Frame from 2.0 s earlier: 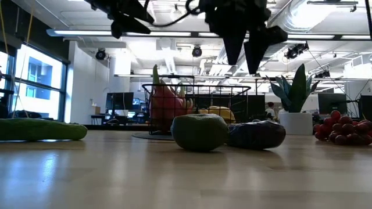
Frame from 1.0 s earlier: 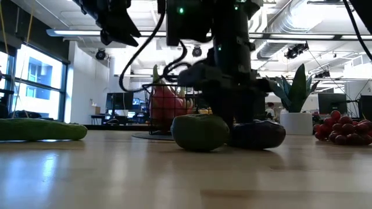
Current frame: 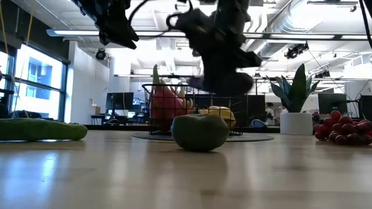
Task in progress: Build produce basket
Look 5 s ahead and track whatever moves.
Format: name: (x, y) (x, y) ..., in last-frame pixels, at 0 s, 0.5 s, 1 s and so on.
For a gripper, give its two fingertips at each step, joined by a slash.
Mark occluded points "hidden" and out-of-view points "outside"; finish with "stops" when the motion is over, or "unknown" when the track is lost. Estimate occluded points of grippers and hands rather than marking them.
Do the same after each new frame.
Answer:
dark purple eggplant: (223, 84) (214, 82) (205, 81) (198, 83) (201, 95) (204, 107) stops
green cucumber: (36, 129) (36, 129) (36, 129) (36, 129) (36, 129) (36, 129) (36, 129) (36, 129) (36, 129) (36, 129) (45, 123)
robot's left gripper: (136, 48)/(138, 41) (136, 48)/(138, 42) (136, 48)/(138, 42) (135, 49)/(138, 44) (121, 59)/(126, 50) (96, 64)/(98, 55) (62, 80)/(59, 71) (36, 97)/(28, 89) (44, 112)/(35, 107) (44, 134)/(36, 135) (43, 139)/(40, 139)
robot's right gripper: (209, 90)/(216, 93) (180, 56)/(185, 61) (180, 59)/(184, 62) (187, 79)/(192, 80) (186, 89)/(193, 91) (185, 86)/(195, 90) (180, 76)/(191, 81) (176, 58)/(187, 65) (175, 33)/(187, 43) (177, 32)/(189, 42) (182, 36)/(193, 44)

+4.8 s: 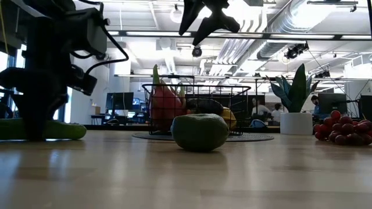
green cucumber: (35, 129) (60, 112) (105, 86) (158, 56) (183, 54) (190, 69) (191, 84) (202, 95) (212, 106) (216, 110) (216, 110)
robot's left gripper: (41, 139)/(36, 141) (54, 132)/(50, 131) (121, 95)/(122, 91) (174, 53)/(177, 47) (186, 51)/(190, 45) (192, 72)/(197, 67) (188, 79)/(196, 73) (186, 82)/(196, 73) (186, 63)/(194, 55) (159, 41)/(166, 33) (144, 29)/(149, 19)
robot's right gripper: (181, 35)/(193, 44) (186, 35)/(195, 40) (196, 34)/(203, 38) (204, 38)/(211, 41) (208, 43)/(214, 46) (214, 48)/(220, 50) (217, 50)/(223, 51) (222, 51)/(228, 53) (222, 45)/(229, 48) (222, 32)/(230, 38) (205, 16)/(224, 35)

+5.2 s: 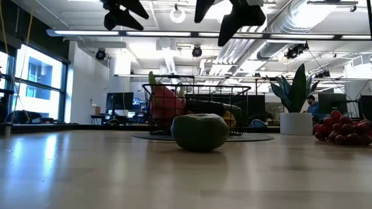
green avocado: (200, 132) (200, 132) (200, 132) (198, 132) (190, 117) (180, 75) (189, 51) (203, 67) (211, 83) (220, 99) (220, 105)
robot's left gripper: (143, 28)/(148, 19) (136, 32)/(140, 25) (130, 30)/(134, 23) (127, 33)/(130, 26) (127, 33)/(130, 26) (127, 33)/(130, 27) stops
robot's right gripper: (198, 24)/(219, 45) (184, 53)/(210, 77) (181, 105)/(211, 117) (190, 136)/(212, 140) (187, 122)/(203, 127) (176, 76)/(187, 84) (186, 52)/(194, 58) (202, 70)/(207, 70) (214, 93)/(217, 92) (218, 97)/(222, 95) (221, 88)/(229, 86)

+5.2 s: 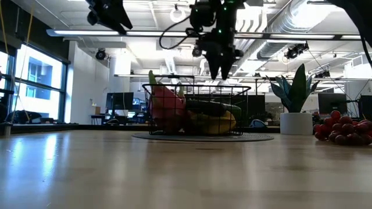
robot's left gripper: (126, 33)/(131, 29) (127, 33)/(132, 28) (127, 33)/(131, 28) (128, 32)/(131, 27) (122, 43)/(129, 36) (125, 45)/(133, 35) (124, 38)/(131, 26) (122, 34)/(129, 22) (123, 34)/(128, 22) (124, 34)/(126, 23) (127, 34)/(126, 27)
robot's right gripper: (214, 80)/(223, 80) (224, 68)/(236, 69) (256, 60)/(273, 64) (310, 50)/(325, 60) outside outside outside outside outside outside (272, 114)/(272, 114)

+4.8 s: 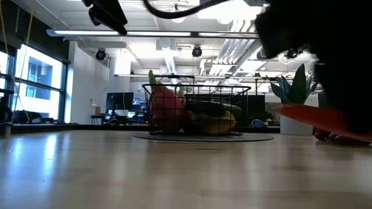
orange carrot: (344, 124) (240, 100) (199, 75) (195, 60) (204, 78) (215, 97) (218, 103) stops
robot's left gripper: (126, 34)/(126, 25) (127, 33)/(126, 27) (127, 34)/(125, 28) (127, 34)/(127, 30) (128, 34)/(129, 32) (128, 34)/(129, 31) (128, 34)/(129, 30) (128, 34)/(129, 30) (128, 34)/(129, 31) (128, 34)/(129, 30) (133, 30)/(135, 25)
robot's right gripper: (369, 141)/(368, 142) (218, 96)/(219, 97) (186, 71)/(187, 72) (186, 55)/(187, 55) (200, 80)/(201, 80) (202, 88)/(204, 88) (198, 79)/(207, 81) (192, 65)/(201, 69) (228, 66)/(238, 66) (251, 63)/(260, 61) (297, 72)/(308, 71)

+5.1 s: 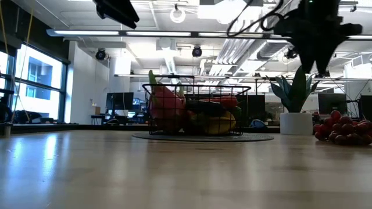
bunch of red grapes: (345, 129) (345, 129) (345, 129) (334, 119) (305, 92) (277, 65) (253, 61) (232, 72) (211, 84) (210, 89) (212, 93)
robot's right gripper: (305, 74)/(317, 74) (328, 97)/(346, 96) (339, 121)/(367, 119) (342, 145)/(370, 146) (330, 132)/(333, 133) (279, 84)/(279, 84) (243, 51)/(244, 51) (216, 58)/(216, 58) (210, 89)/(210, 89) (208, 97)/(209, 97) (207, 91)/(213, 92)

